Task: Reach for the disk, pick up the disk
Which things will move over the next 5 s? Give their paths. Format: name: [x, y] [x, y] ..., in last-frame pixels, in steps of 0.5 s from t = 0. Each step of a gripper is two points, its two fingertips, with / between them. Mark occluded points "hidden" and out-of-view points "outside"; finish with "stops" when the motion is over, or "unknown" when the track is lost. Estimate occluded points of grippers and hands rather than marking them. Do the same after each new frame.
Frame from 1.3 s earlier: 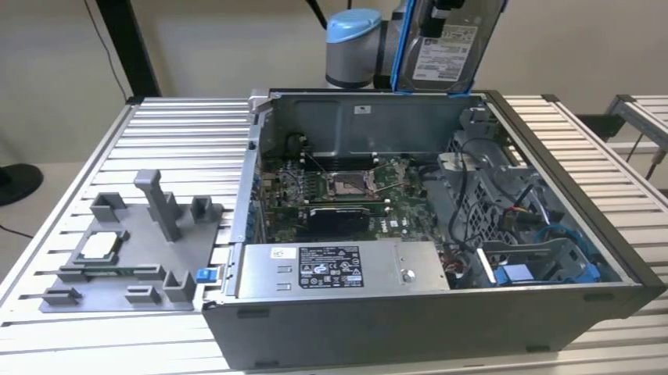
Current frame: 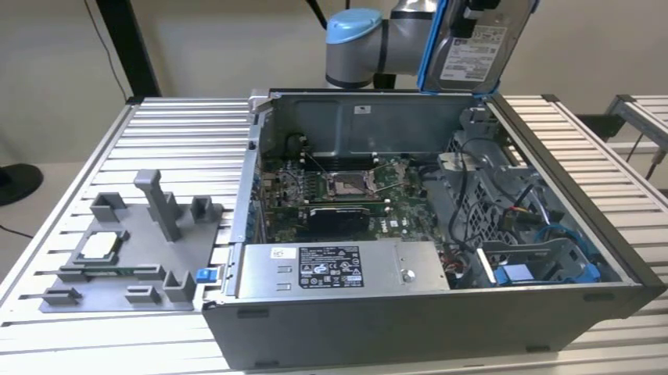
hard disk in blue caddy: [476, 37] [481, 38] [487, 38] [493, 38] [495, 39] [497, 40] [500, 43] [503, 45] [506, 47] [509, 50] [511, 51]
gripper: [468, 30]/[468, 30] [475, 30]/[475, 30] [481, 30]/[481, 30] [486, 30]/[486, 30] [486, 30]/[486, 30] [488, 32]/[488, 32] [491, 35]/[491, 35] [494, 38]/[494, 38] [497, 42]/[497, 42] stops

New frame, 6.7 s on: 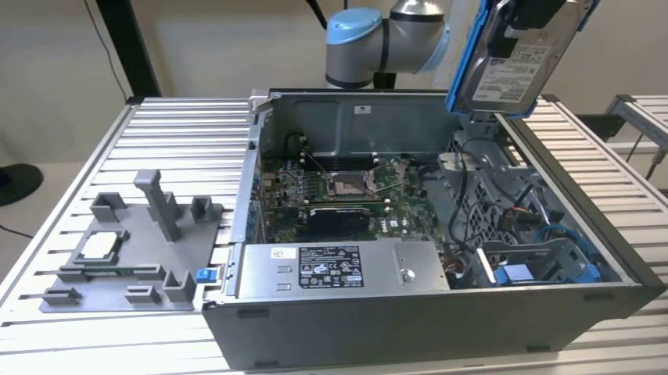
hard disk in blue caddy: [516, 55] [520, 58] [525, 61] [530, 65] [535, 69] [541, 72] [546, 77] [552, 82] [557, 86] [563, 91] [569, 96]
gripper: [506, 50]/[506, 50] [510, 54]/[510, 54] [514, 57]/[514, 57] [518, 62]/[518, 62] [523, 66]/[523, 66] [528, 71]/[528, 71] [533, 76]/[533, 76] [539, 81]/[539, 81] [544, 87]/[544, 87] [548, 91]/[548, 91] [553, 97]/[553, 97]

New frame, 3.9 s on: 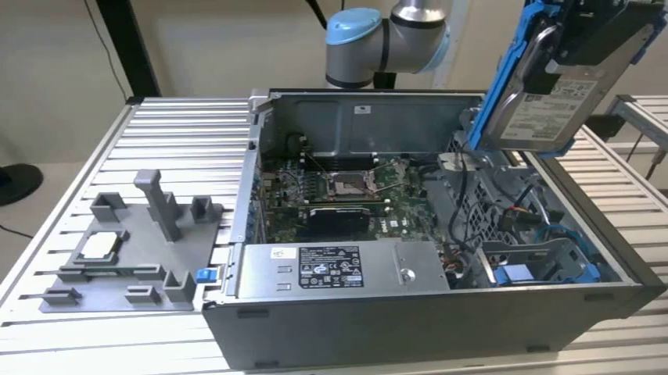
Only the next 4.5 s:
hard disk in blue caddy: [556, 85] [562, 90] [568, 95] [573, 100] [579, 106] [587, 114] [598, 124] [609, 136] [619, 147] [629, 157]
gripper: [543, 86]/[543, 86] [547, 90]/[547, 90] [552, 96]/[552, 96] [557, 101]/[557, 101] [562, 107]/[562, 107] [570, 115]/[570, 115] [581, 127]/[581, 127] [593, 139]/[593, 139] [605, 151]/[605, 151] [613, 160]/[613, 160]

